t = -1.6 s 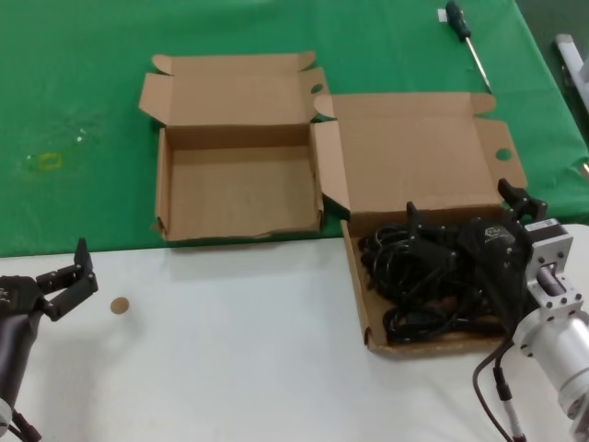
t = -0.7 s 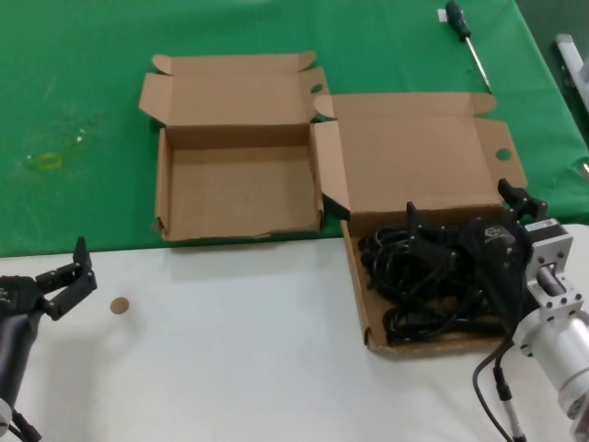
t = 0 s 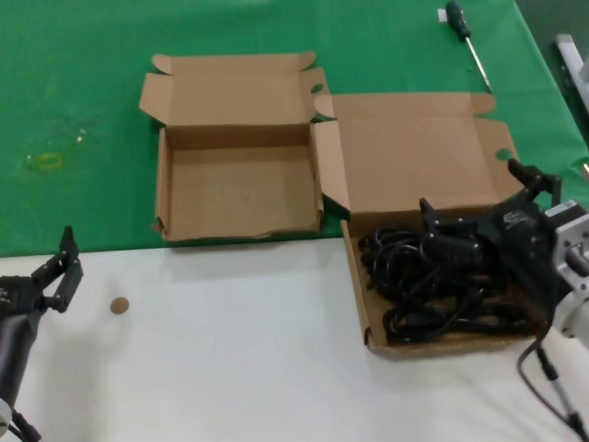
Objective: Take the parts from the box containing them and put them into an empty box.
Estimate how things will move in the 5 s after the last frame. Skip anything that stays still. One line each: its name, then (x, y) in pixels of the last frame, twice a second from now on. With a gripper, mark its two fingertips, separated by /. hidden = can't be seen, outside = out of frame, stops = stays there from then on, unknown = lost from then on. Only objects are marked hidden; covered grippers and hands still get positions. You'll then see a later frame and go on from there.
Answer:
black bundled power cord: (439, 256) (439, 256) (439, 256) (439, 256) (439, 256) (438, 257) (439, 250) (427, 218) (353, 180) (245, 148) (226, 150)
robot's left gripper: outside/(72, 234) (17, 231)/(53, 229) (28, 229)/(43, 228) stops
robot's right gripper: (428, 205)/(512, 167) (443, 239)/(499, 164) (480, 288)/(487, 191) (488, 288)/(478, 197) (480, 277)/(468, 197) (467, 270)/(458, 218) (462, 259)/(458, 235) (457, 235)/(454, 217) (374, 174)/(374, 157) (258, 160)/(259, 142) (230, 169)/(230, 153)

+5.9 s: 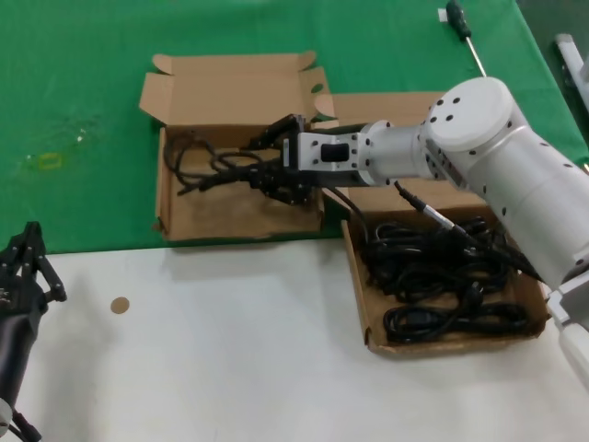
black bundled power cord: (233, 168) (230, 185) stops
robot's left gripper: (32, 229)/(39, 228) (32, 229)/(39, 228) (31, 229)/(39, 228) (25, 230)/(45, 228) (6, 234)/(62, 231) outside/(76, 236) outside/(83, 240) stops
robot's right gripper: (248, 175)/(248, 154) (248, 175)/(247, 135) (251, 182)/(252, 111) (250, 193)/(269, 110) (262, 196)/(305, 119) (295, 197)/(357, 134) (346, 200)/(422, 157) (406, 208)/(493, 184) (413, 210)/(501, 187) stops

